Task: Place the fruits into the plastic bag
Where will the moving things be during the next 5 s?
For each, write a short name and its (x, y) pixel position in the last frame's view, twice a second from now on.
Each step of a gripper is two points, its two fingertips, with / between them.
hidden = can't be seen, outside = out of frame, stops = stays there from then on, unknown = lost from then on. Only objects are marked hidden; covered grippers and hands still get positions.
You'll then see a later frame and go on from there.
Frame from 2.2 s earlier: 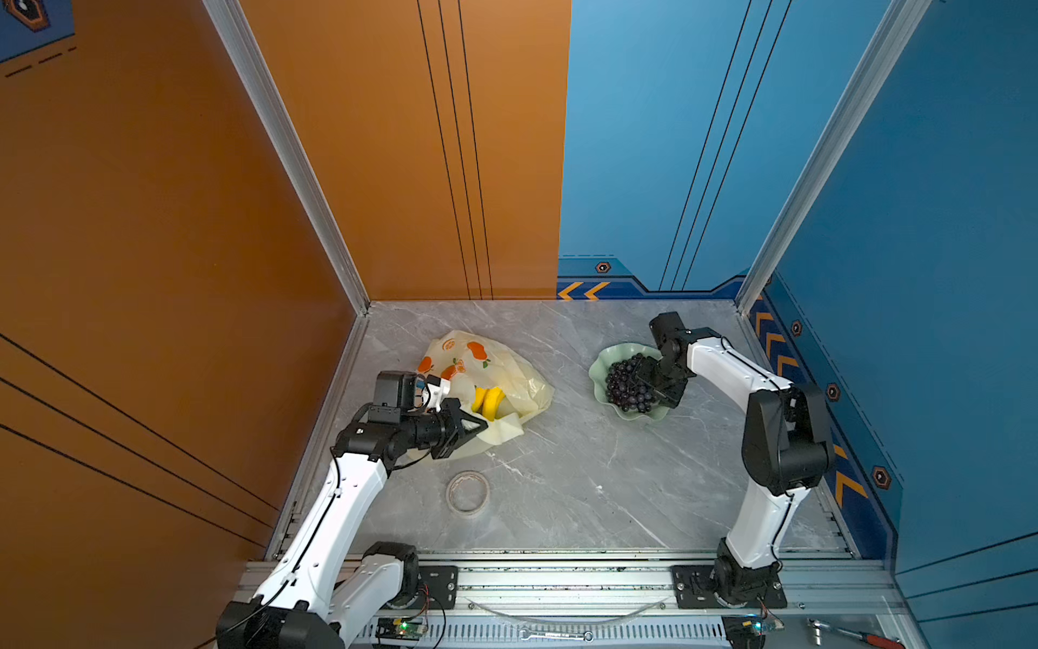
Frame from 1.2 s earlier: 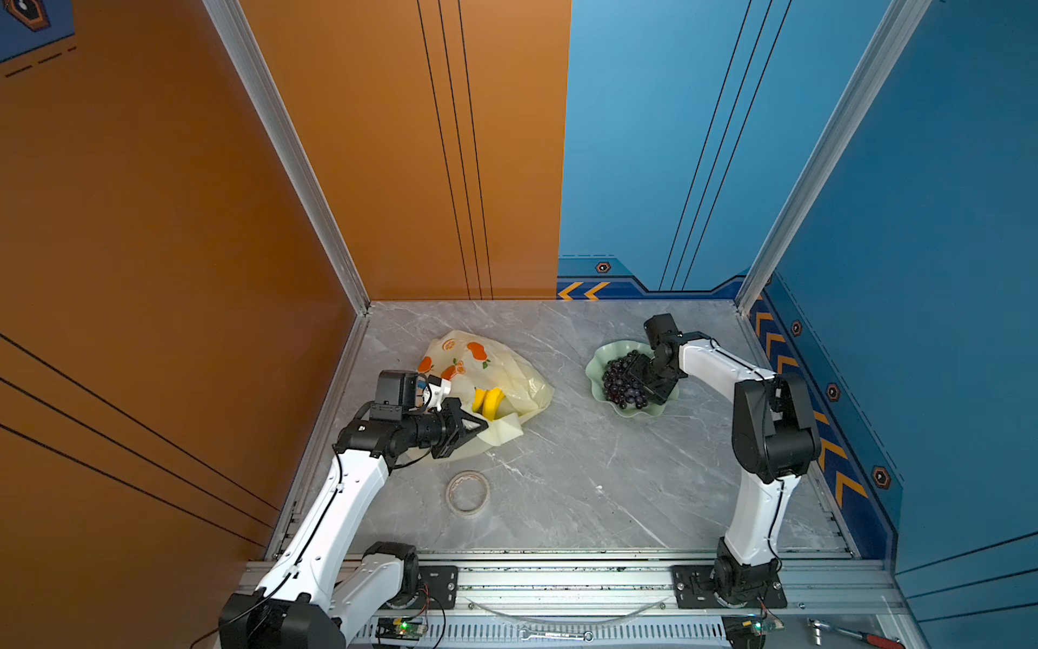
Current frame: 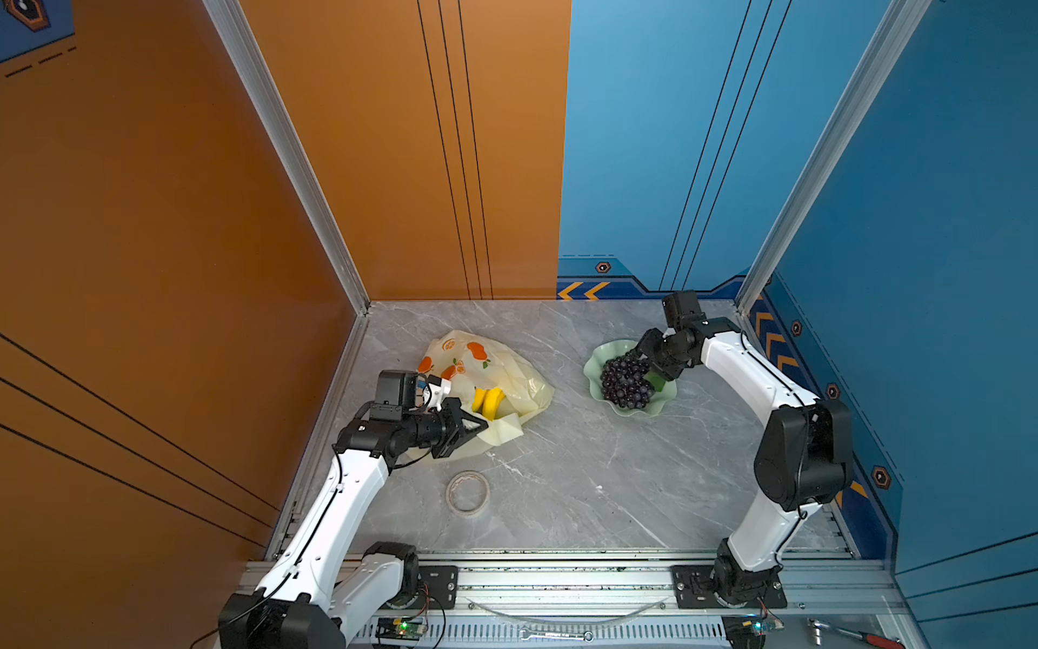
purple grape bunch with leaf: (633, 386) (631, 386) (629, 385) (628, 385) (628, 383) (628, 383) (628, 382) (628, 379) (627, 368) (622, 346) (593, 324)
robot's right gripper: (634, 354)/(652, 370) (624, 373)/(650, 391) (619, 380)/(650, 401) (624, 386)/(644, 400) (629, 384)/(643, 394) (631, 379)/(643, 388) (634, 378)/(642, 385) (637, 373)/(642, 376) (639, 347)/(644, 351) (627, 328)/(633, 331) (597, 308)/(603, 311)

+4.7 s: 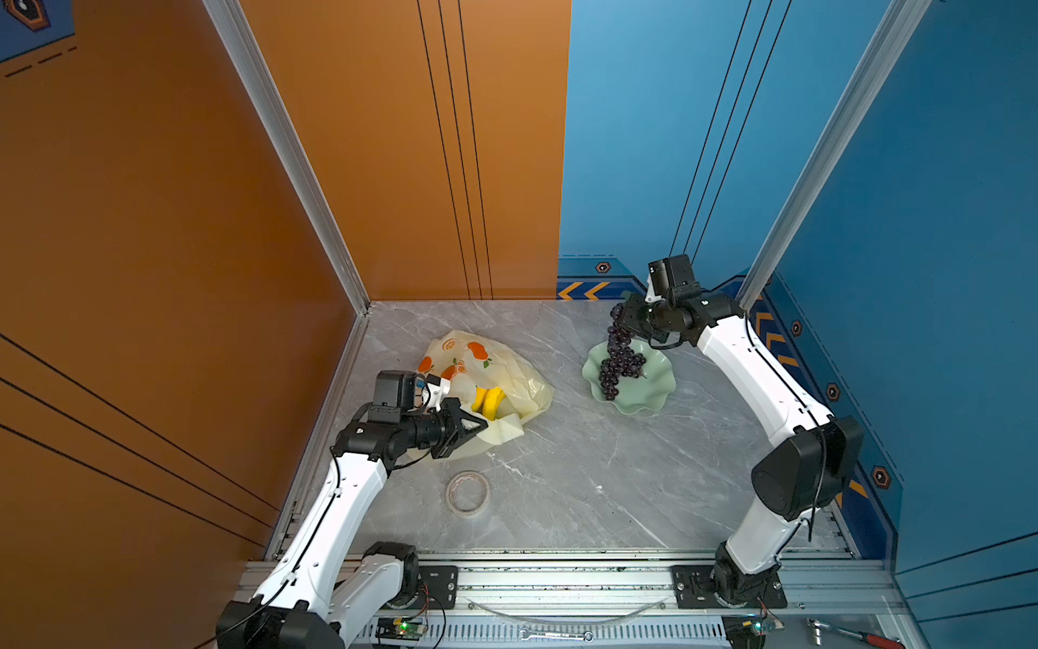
purple grape bunch with leaf: (620, 337) (567, 328) (507, 354) (477, 378) (467, 393) (463, 399) (461, 404) hidden hidden hidden hidden
robot's left gripper: (487, 425)/(487, 425) (486, 431)/(487, 430) (485, 438)/(485, 438) (481, 435)/(481, 435) (464, 423)/(464, 423) stops
robot's right gripper: (621, 319)/(626, 322) (571, 314)/(577, 316) (500, 341)/(506, 342) (470, 381)/(476, 382) (470, 405)/(475, 407) (430, 430)/(453, 438) (444, 404)/(480, 414) (526, 350)/(565, 363) (627, 352)/(663, 377) (638, 341)/(666, 371) (631, 345)/(656, 378)

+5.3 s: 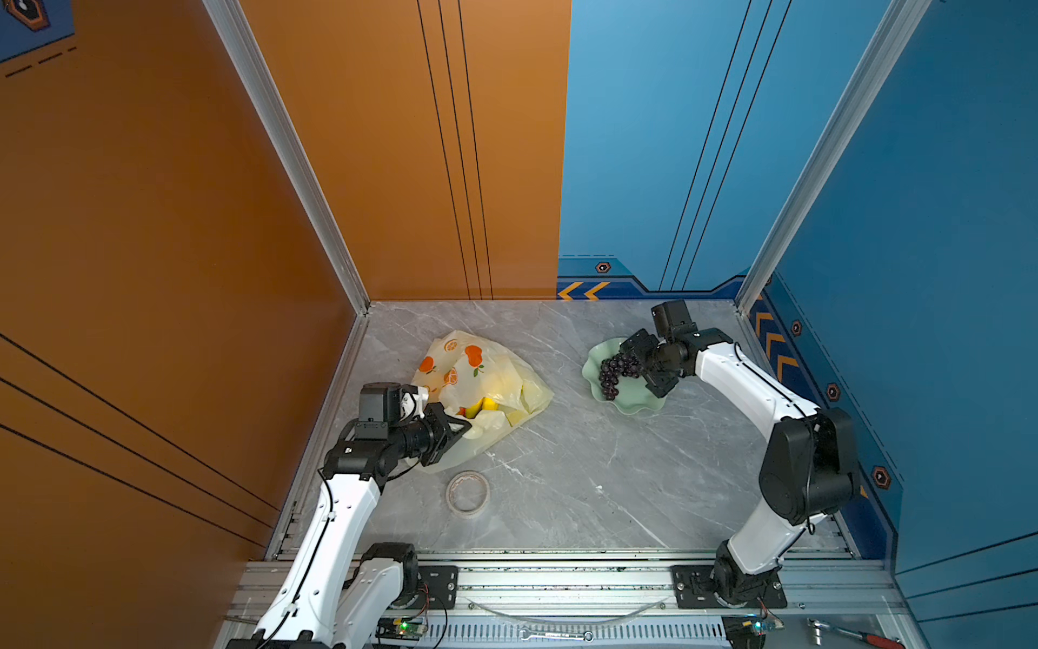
dark purple grape bunch: (620, 372) (620, 372) (620, 372) (620, 372) (620, 372) (620, 372) (626, 375) (629, 375) (635, 362) (637, 350) (611, 343)
robot's right gripper: (622, 352)/(646, 384) (615, 355)/(638, 385) (611, 351)/(634, 379) (614, 362)/(638, 386) (616, 363)/(642, 385) (617, 365)/(639, 382) (623, 366)/(636, 376) (632, 359)/(637, 363) (642, 350)/(646, 353) (645, 337)/(648, 341) (618, 330)/(621, 334)

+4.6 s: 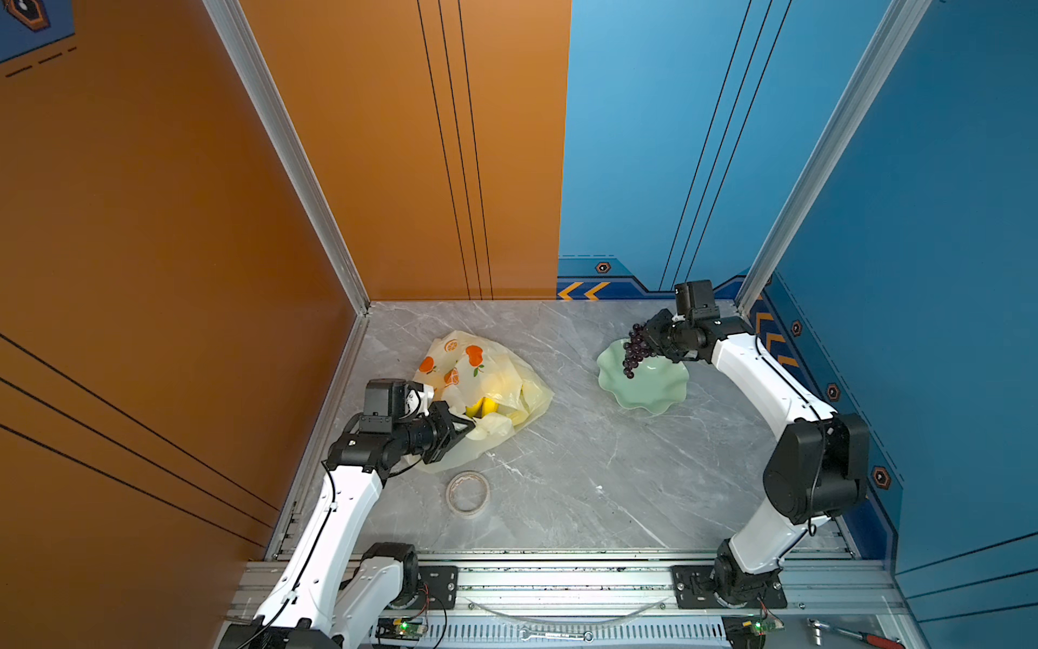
dark purple grape bunch: (637, 349) (607, 342) (521, 354) (476, 388) (466, 402) (467, 411) (467, 414) stops
robot's right gripper: (644, 335)/(648, 339) (609, 329)/(612, 333) (521, 340)/(525, 343) (468, 386)/(473, 389) (464, 403)/(469, 406) (456, 431)/(462, 434) (447, 434)/(455, 439) (439, 426)/(459, 437) (453, 424)/(483, 434) (476, 393)/(512, 400) (513, 404)/(548, 401)

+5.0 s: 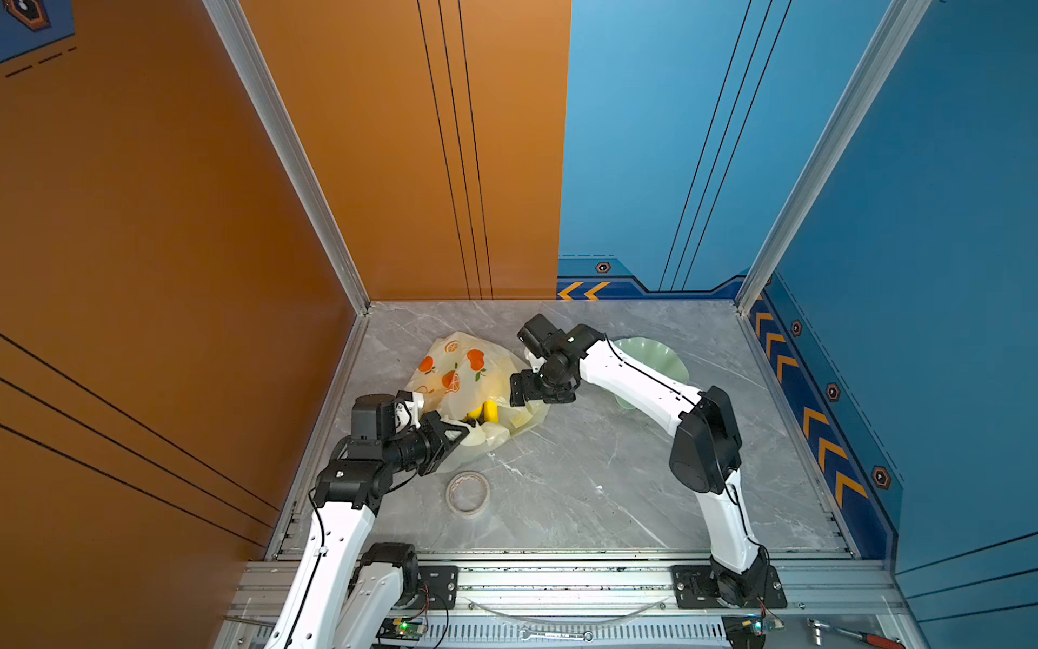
translucent plastic bag with orange prints: (474, 394) (473, 395) (472, 395) (473, 396) (478, 395) (482, 393) (486, 392) (488, 389) (480, 407) (476, 415) (475, 417)
yellow banana bunch: (487, 412) (488, 413) (489, 413) (491, 413) (496, 409) (501, 405) (508, 401) (516, 396) (534, 391) (526, 410) (524, 417)
round green fruit: hidden hidden hidden hidden hidden hidden (482, 381) (488, 385) hidden (498, 415) (498, 415)
robot's left gripper: (468, 431)/(468, 431) (468, 431)/(468, 431) (467, 433)/(467, 433) (466, 433)/(466, 433) (464, 431)/(464, 430) (462, 419)/(462, 419) (457, 404)/(457, 404) (455, 393)/(455, 393) (447, 353)/(447, 353) stops
robot's right gripper: (513, 404)/(548, 401) (503, 410)/(533, 404) (516, 408)/(526, 406) (524, 400)/(525, 400) (532, 360)/(533, 360) (536, 342)/(537, 342) (540, 327)/(540, 327) (545, 318)/(546, 318) (566, 263)/(567, 264) (551, 273)/(575, 291) (527, 423)/(561, 403)

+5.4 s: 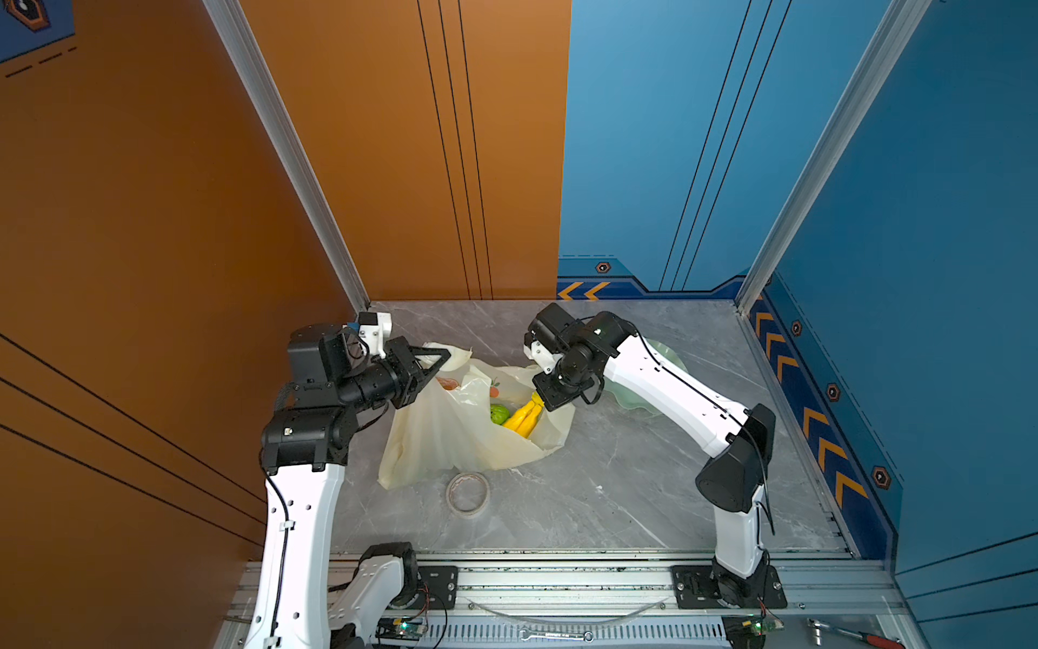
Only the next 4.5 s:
translucent plastic bag with orange prints: (474, 417) (495, 368) (491, 359) (493, 361) (499, 367) (506, 368) stops
yellow banana bunch: (525, 415) (532, 385) (531, 363) (534, 357) (537, 362) stops
round green fruit: (498, 414) (530, 376) (519, 354) (516, 348) (519, 351) (519, 352) hidden hidden hidden hidden
robot's left gripper: (449, 353)/(449, 353) (439, 306)/(439, 306) (452, 296)/(452, 296) (469, 347)/(469, 347) (459, 360)/(470, 335) (429, 372)/(448, 340) (365, 411)/(401, 378) (344, 441)/(383, 408) (336, 442)/(379, 413) (343, 433)/(386, 411)
robot's right gripper: (547, 402)/(548, 401) (556, 289)/(557, 290) (549, 265)/(550, 265) (553, 307)/(554, 308) (548, 295)/(574, 307) (579, 292)/(611, 303) (666, 311)/(705, 330) (710, 363)/(748, 384) (698, 380)/(740, 392) (685, 385)/(725, 394)

